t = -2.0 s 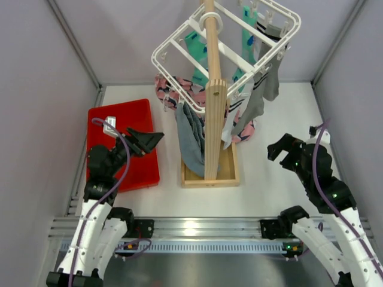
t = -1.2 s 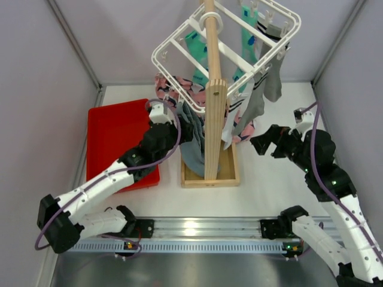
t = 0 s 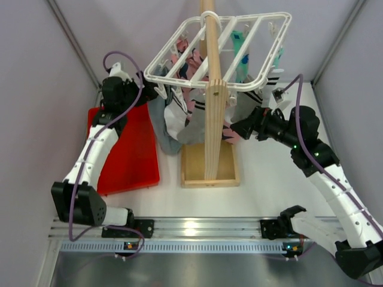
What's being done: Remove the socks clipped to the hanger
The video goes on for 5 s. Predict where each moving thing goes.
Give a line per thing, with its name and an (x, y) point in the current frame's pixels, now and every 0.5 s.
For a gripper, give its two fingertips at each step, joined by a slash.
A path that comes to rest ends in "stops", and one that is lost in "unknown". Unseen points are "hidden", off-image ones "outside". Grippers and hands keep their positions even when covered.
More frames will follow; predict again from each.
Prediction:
white sock with black stripes: (175, 117) (192, 122) (186, 123) (185, 123) (191, 122) (188, 122) (189, 120) (189, 119) (198, 121) (192, 119) (183, 116)
grey sock with black stripes: (196, 124) (223, 122) (215, 122) (215, 120) (224, 120) (218, 121) (214, 118) (206, 119) (211, 116) (204, 116) (198, 118)
white plastic clip hanger: (218, 51) (217, 50) (218, 49) (217, 49) (217, 49) (217, 49) (217, 49) (218, 49) (222, 44) (221, 45) (219, 45)
robot's left gripper: (142, 95)/(159, 87) (154, 111)/(166, 110) (175, 126)/(183, 128) (170, 123)/(182, 125) (181, 128)/(190, 129) (186, 126)/(194, 127) (191, 126)/(200, 127) (194, 121)/(204, 123) (204, 122)/(207, 122) (197, 130)/(204, 129) (195, 125)/(201, 123)
robot's right gripper: (231, 125)/(247, 124) (234, 127)/(249, 125) (238, 133)/(252, 129) (226, 142)/(238, 137) (220, 132)/(232, 128) (220, 121)/(222, 120) (212, 115)/(212, 115) (201, 118)/(201, 118) (201, 117)/(201, 117) (202, 120)/(202, 120) (202, 123)/(202, 123)

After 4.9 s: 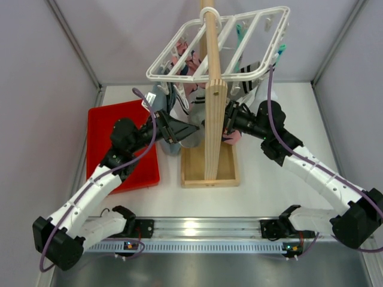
white sock with black stripes: (183, 116) (184, 114) (183, 114) (182, 115) (186, 119) (188, 118) (187, 116) (184, 115) (190, 115) (188, 114) (186, 114)
grey sock with black stripes: (197, 119) (200, 115) (201, 114) (204, 113) (211, 116) (215, 118) (214, 117) (207, 117) (221, 115) (217, 115) (210, 115)
robot's left gripper: (194, 126)/(199, 126) (196, 123)/(201, 118) (201, 118)/(202, 116) (205, 115)/(205, 115) (212, 118)/(212, 118) (215, 122)/(215, 122) (215, 121)/(215, 121) (198, 126)/(205, 122) (170, 129)/(183, 129) (168, 130)/(186, 131) (186, 127)/(187, 127)
robot's right gripper: (202, 122)/(202, 122) (201, 124)/(201, 124) (200, 124)/(200, 124) (212, 120)/(219, 116) (238, 119)/(245, 112) (237, 115)/(242, 112) (248, 116)/(262, 112) (238, 116)/(253, 112) (238, 121)/(252, 117) (225, 134)/(233, 128) (236, 133)/(246, 127)

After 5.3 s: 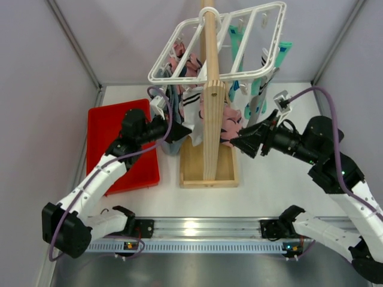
white sock with black stripes: (192, 115) (189, 125) (190, 125) (190, 121) (191, 120) (191, 119) (192, 118) (192, 117) (190, 117) stops
grey sock with black stripes: (214, 114) (226, 117) (221, 115) (219, 115) (220, 115) (217, 115) (220, 115) (219, 114) (214, 113) (210, 112) (209, 112)
robot's left gripper: (190, 130)/(190, 130) (188, 130)/(188, 130) (190, 131)/(190, 131) (191, 128)/(191, 128) (192, 125)/(192, 125) (193, 120)/(193, 120) (194, 114)/(194, 114) (194, 114)/(194, 114) (195, 116)/(195, 116) (194, 118)/(194, 118) (176, 116)/(185, 120)
robot's right gripper: (230, 139)/(238, 131) (206, 141)/(212, 133) (203, 136)/(209, 128) (218, 131)/(227, 125) (223, 124)/(229, 123) (223, 130)/(228, 128) (219, 129)/(221, 128) (206, 124)/(210, 124) (197, 119)/(202, 119) (193, 122)/(193, 122) (195, 122)/(195, 122)

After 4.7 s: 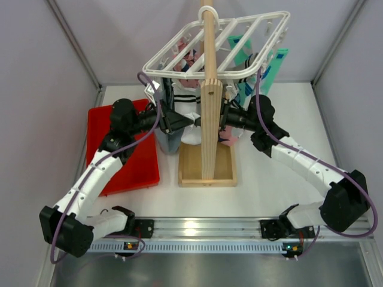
white sock with black stripes: (189, 117) (189, 117) (189, 118) (189, 118) (189, 118) (190, 120) (193, 125) (195, 130) (195, 130) (190, 135) (169, 142)
robot's left gripper: (192, 120)/(193, 121) (168, 106)/(180, 112) (165, 95)/(173, 101) (171, 89)/(178, 98) (173, 79)/(180, 86) (177, 79)/(181, 82) (178, 79)/(182, 82) (175, 101)/(182, 112) (193, 122)/(198, 129) (194, 126)/(194, 126) (169, 133)/(169, 133)
robot's right gripper: (193, 122)/(193, 122) (197, 124)/(197, 124) (198, 127)/(198, 127) (198, 128)/(198, 128) (199, 128)/(199, 127) (200, 126)/(200, 126) (201, 126)/(201, 126) (201, 127)/(201, 127) (200, 128)/(200, 128) (201, 129)/(207, 127) (216, 137)/(227, 134)

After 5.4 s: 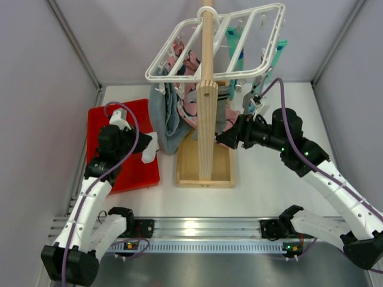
white sock with black stripes: (150, 147) (122, 153) (129, 162) stops
robot's left gripper: (150, 138)/(150, 138) (123, 144)/(123, 144) (123, 147)/(138, 136) (146, 121)/(155, 119) (180, 121)/(187, 123) (201, 114)/(208, 121) (214, 127)/(214, 127) (214, 129)/(214, 129) stops
robot's right gripper: (217, 137)/(228, 134) (219, 135)/(231, 132) (216, 126)/(226, 122) (212, 114)/(214, 113) (212, 116)/(212, 116) (210, 117)/(210, 117) (210, 115)/(210, 115) (221, 105)/(231, 101) (222, 101)/(231, 95) (218, 98)/(226, 91) (214, 88)/(225, 81)

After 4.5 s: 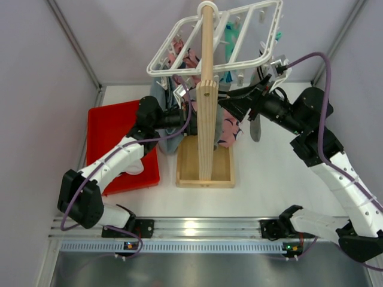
grey sock with black stripes: (215, 117) (215, 116) (216, 115) (217, 115) (217, 115) (217, 115) (217, 116) (217, 118) (215, 125) (191, 141) (149, 161)
robot's left gripper: (214, 129)/(214, 129) (215, 130)/(215, 130) (216, 130)/(216, 130) (217, 133)/(217, 133) (217, 133)/(217, 133) (217, 133)/(217, 133) (217, 133)/(217, 133) (217, 133)/(217, 133) (214, 141)/(214, 141) (200, 139)/(200, 139) (143, 142)/(143, 142)
robot's right gripper: (219, 100)/(227, 93) (214, 89)/(225, 82) (216, 98)/(231, 88) (215, 98)/(230, 86) (206, 90)/(218, 79) (215, 83)/(221, 73) (212, 81)/(216, 72) (213, 74)/(214, 73) (218, 72)/(219, 71) (217, 73)/(218, 72) (219, 76)/(220, 75)

